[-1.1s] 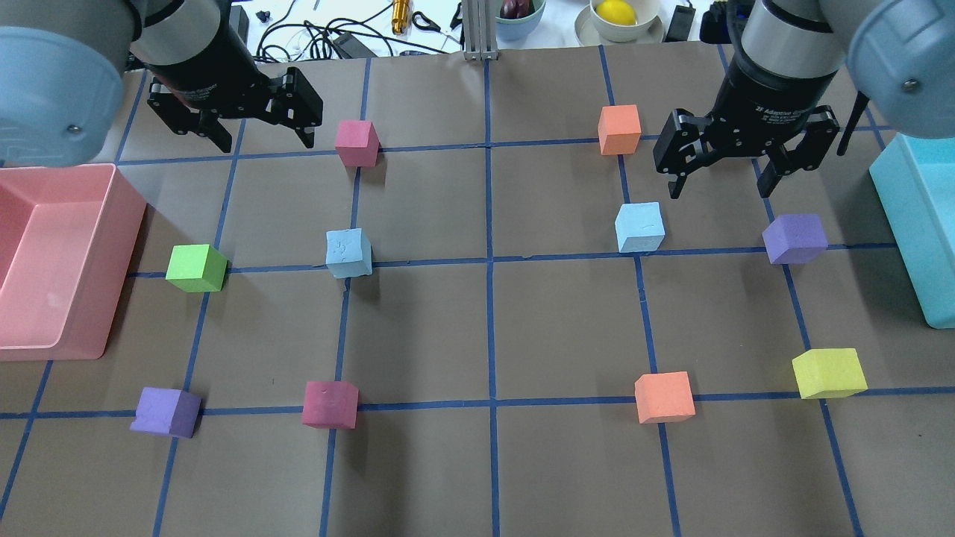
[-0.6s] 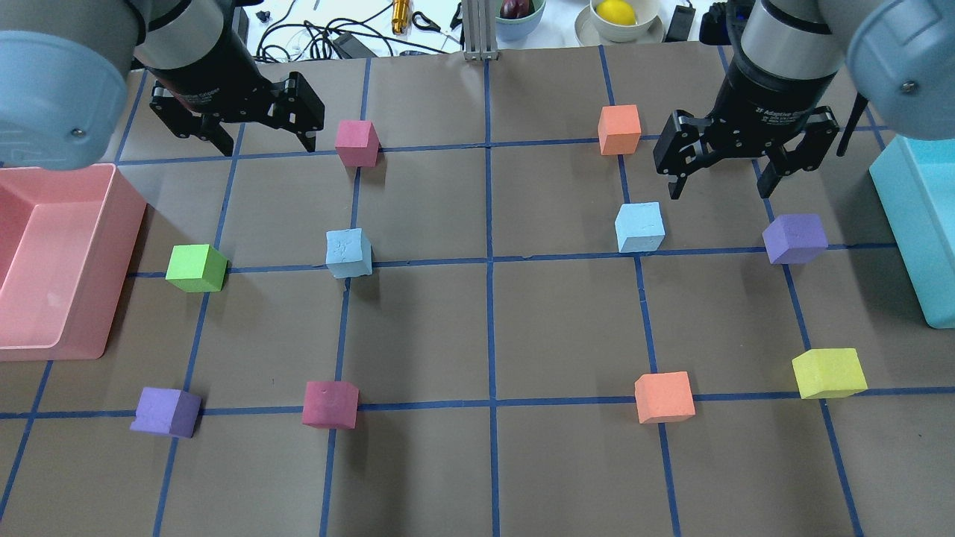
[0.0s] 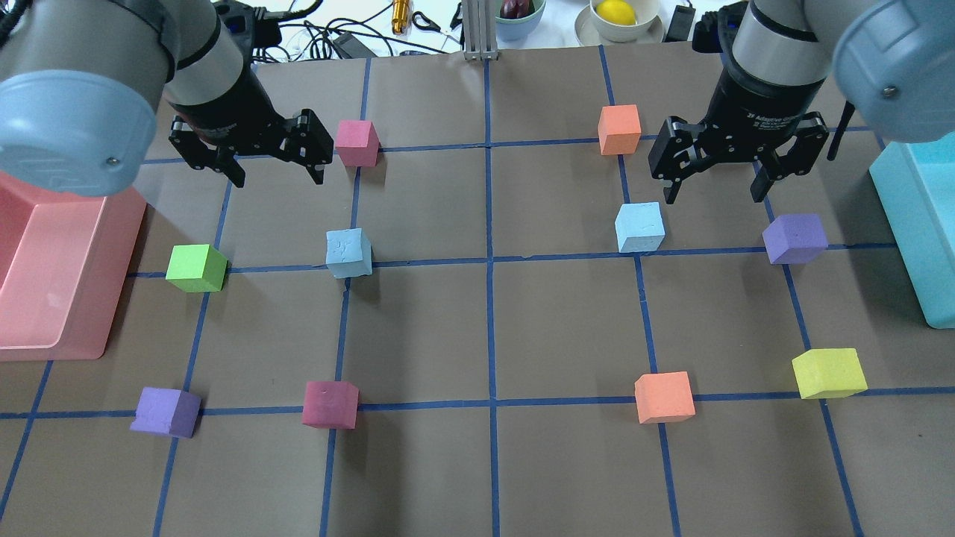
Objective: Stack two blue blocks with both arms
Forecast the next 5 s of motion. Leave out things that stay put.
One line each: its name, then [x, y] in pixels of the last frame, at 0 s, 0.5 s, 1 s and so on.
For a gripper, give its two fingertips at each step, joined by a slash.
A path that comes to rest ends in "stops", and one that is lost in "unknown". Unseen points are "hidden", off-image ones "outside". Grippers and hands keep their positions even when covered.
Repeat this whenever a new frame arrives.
light blue block: [349, 254] [349, 254] [349, 254] [349, 254] [349, 254] [349, 254] [349, 252] [347, 242] [342, 226] stops
light blue block: [640, 227] [640, 227] [640, 227] [640, 227] [640, 227] [633, 223] [587, 238] [516, 270] [496, 293] [495, 301] [495, 301]
robot's left gripper: [256, 194]/[325, 190] [294, 224]/[352, 221] [319, 244]/[371, 241] [324, 245]/[374, 243] [326, 248]/[375, 246] [328, 253]/[374, 249] [338, 258]/[368, 255] [333, 246]/[363, 244] [329, 227]/[359, 224] [329, 223]/[361, 221] [330, 231]/[364, 228]
robot's right gripper: [668, 197]/[746, 196] [637, 180]/[700, 179] [625, 193]/[681, 192] [620, 207]/[673, 206] [619, 214]/[666, 213] [623, 212]/[654, 211] [555, 225]/[587, 225] [497, 259]/[527, 258] [479, 282]/[508, 280] [475, 289]/[522, 286] [484, 254]/[540, 253]

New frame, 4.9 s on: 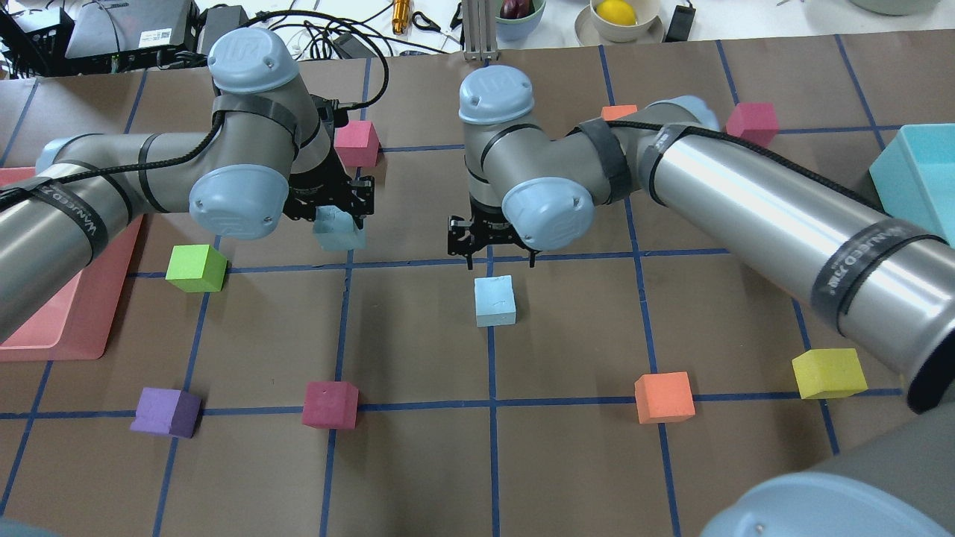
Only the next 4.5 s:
light blue block: [339, 225] [389, 249] [433, 265] [476, 281] [495, 288] stops
robot's left gripper: [328, 229]/[361, 226] [380, 252]/[414, 248] [454, 275]/[487, 269] [474, 290]/[507, 285] [477, 292]/[510, 287] [477, 294]/[510, 289] [466, 285]/[522, 277] [426, 239]/[487, 233] [287, 182]/[355, 182] [232, 166]/[306, 165]
robot's right gripper: [477, 263]/[532, 261] [551, 205]/[611, 204] [627, 192]/[695, 185] [673, 187]/[749, 183] [678, 172]/[758, 174] [667, 172]/[747, 174] stops

